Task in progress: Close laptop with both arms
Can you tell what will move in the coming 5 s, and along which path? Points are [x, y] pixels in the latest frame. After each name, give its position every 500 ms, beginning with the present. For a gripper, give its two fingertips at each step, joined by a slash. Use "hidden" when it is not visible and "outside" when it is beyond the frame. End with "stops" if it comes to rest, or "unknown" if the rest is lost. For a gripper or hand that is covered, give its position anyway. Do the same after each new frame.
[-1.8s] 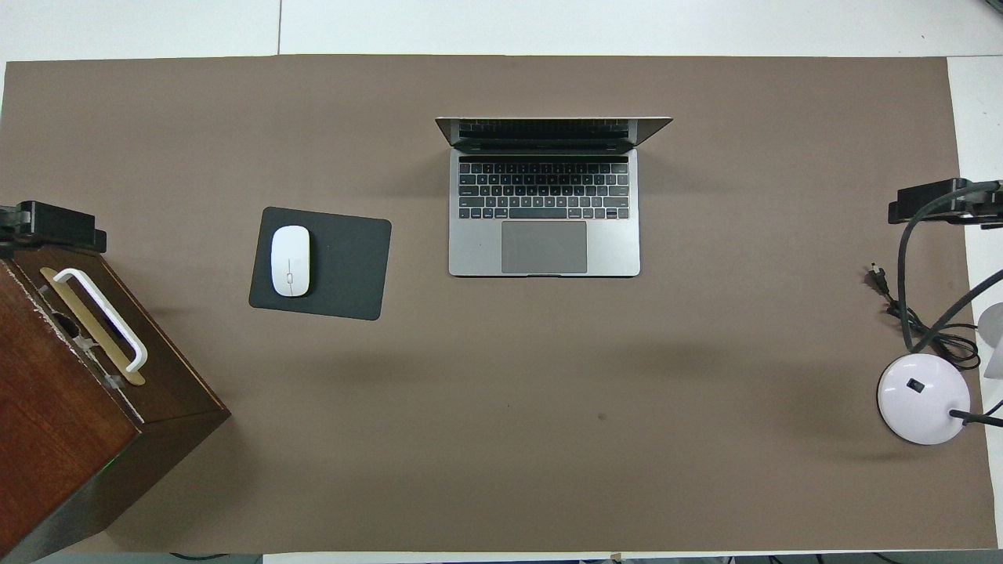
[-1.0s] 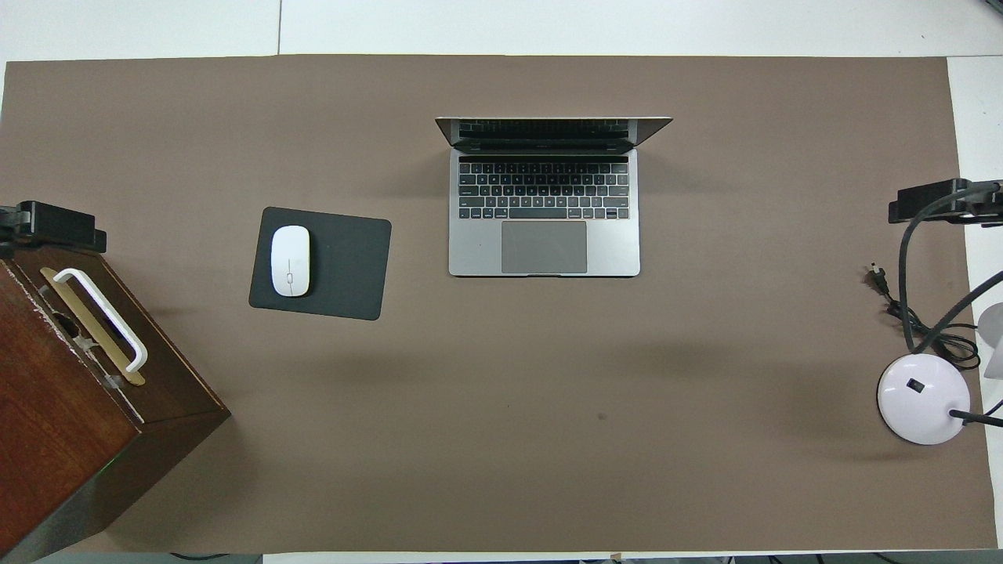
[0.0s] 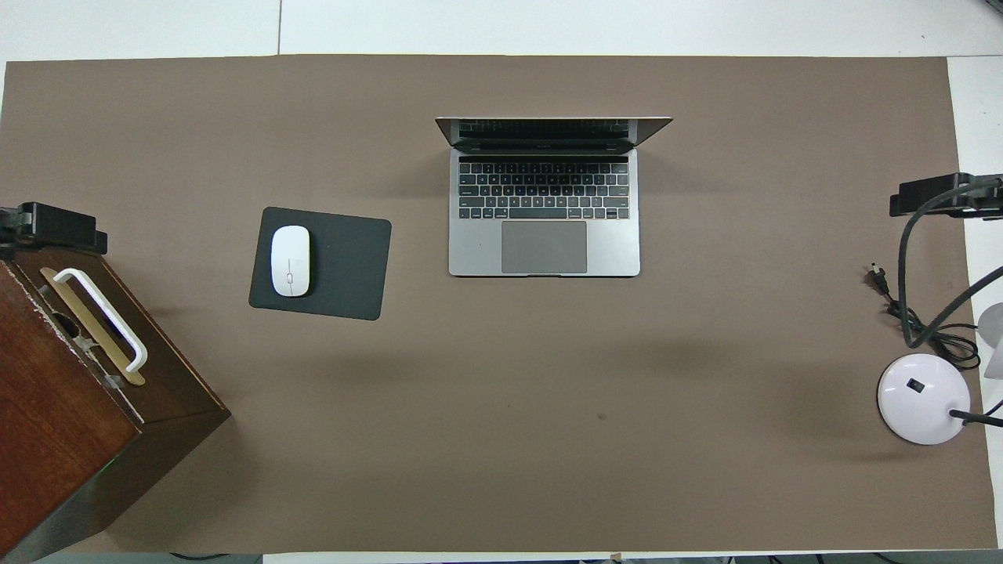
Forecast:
robot's left gripper: [95, 242]/[8, 248] [93, 242]/[6, 249] [92, 241]/[5, 250] [70, 237]/[53, 240] [67, 203]/[67, 203] [133, 179]/[132, 179] [262, 180]/[262, 180] [374, 223]/[373, 223] [425, 239]/[425, 239] [452, 247]/[451, 247] [457, 245]/[456, 244]
robot's right gripper: [984, 209]/[897, 205] [985, 207]/[897, 206] [988, 195]/[900, 196] [987, 191]/[899, 194] [991, 175]/[902, 181] [986, 151]/[912, 161] [936, 69]/[933, 70] [823, 16]/[823, 16] outside outside [601, 54]/[600, 54]

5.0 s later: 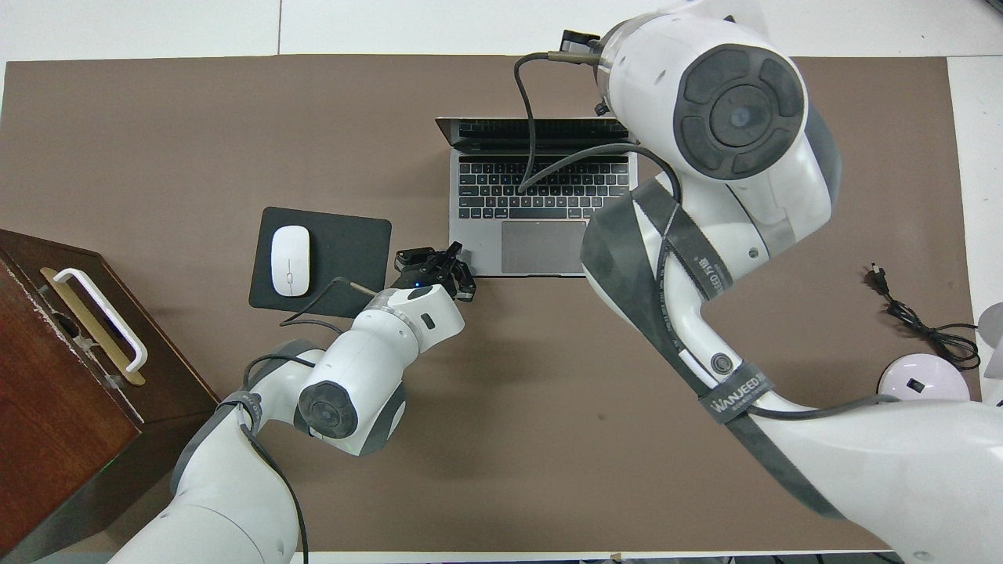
robot's right gripper: [604, 50]/[603, 50] [588, 67]/[587, 67] [602, 37]/[601, 37] [571, 50]/[570, 50] [567, 55]/[566, 55] [561, 59]/[561, 59] [550, 76]/[550, 76] [546, 110]/[545, 110] [543, 148]/[543, 148] [555, 185]/[554, 185] [563, 231]/[562, 231]

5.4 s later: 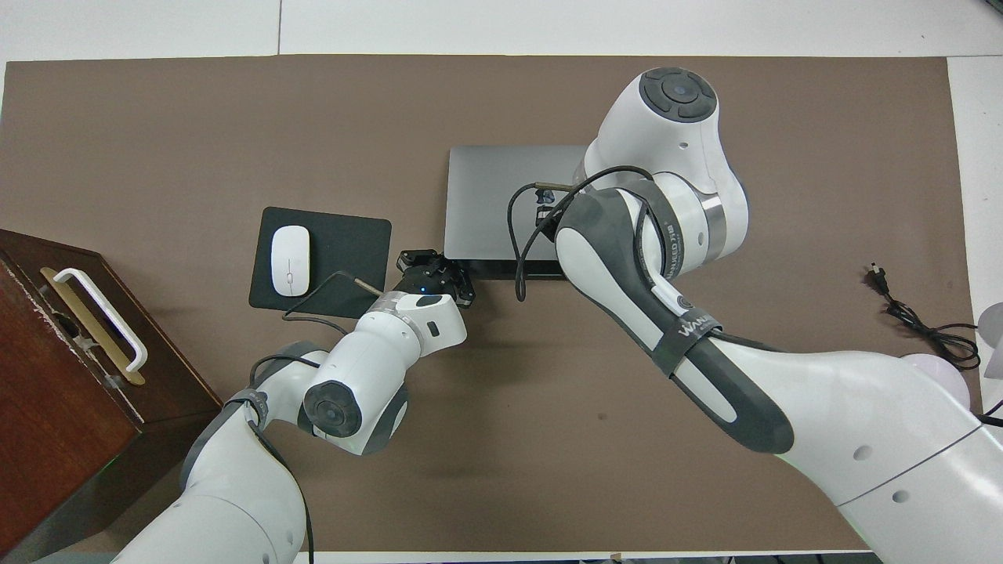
robot's left gripper: [457, 249]/[457, 248] [457, 249]/[457, 248] [457, 249]/[457, 248] [457, 249]/[457, 248] [457, 249]/[457, 248] [454, 249]/[454, 249] [425, 252]/[425, 252] [370, 256]/[369, 256] [281, 254]/[254, 246] [183, 259]/[109, 252] [87, 258]/[10, 263]
robot's right gripper: [566, 250]/[565, 249] [565, 254]/[565, 253] [563, 256]/[563, 256] [561, 259]/[560, 259] [580, 251]/[580, 251] [634, 212]/[634, 212] [746, 162]/[733, 162] [958, 123]/[872, 141] outside/[931, 155] outside/[913, 177] outside/[912, 180]

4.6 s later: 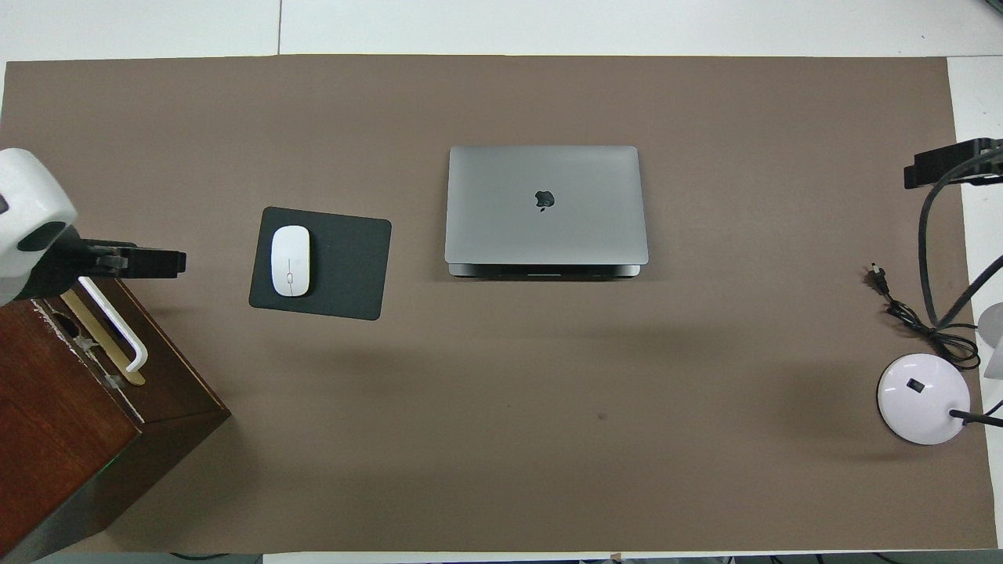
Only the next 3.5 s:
robot's left gripper: [152, 258]/[77, 255] [82, 256]/[5, 261] [56, 258]/outside [83, 283]/[0, 282] [95, 280]/[13, 278] stops
robot's right gripper: outside/[912, 177] [1001, 180]/[911, 184] [1001, 187]/[911, 191] [995, 203]/[905, 207] [977, 214]/[890, 218] [965, 224]/[881, 227] [956, 234]/[873, 238] [956, 235]/[874, 238]

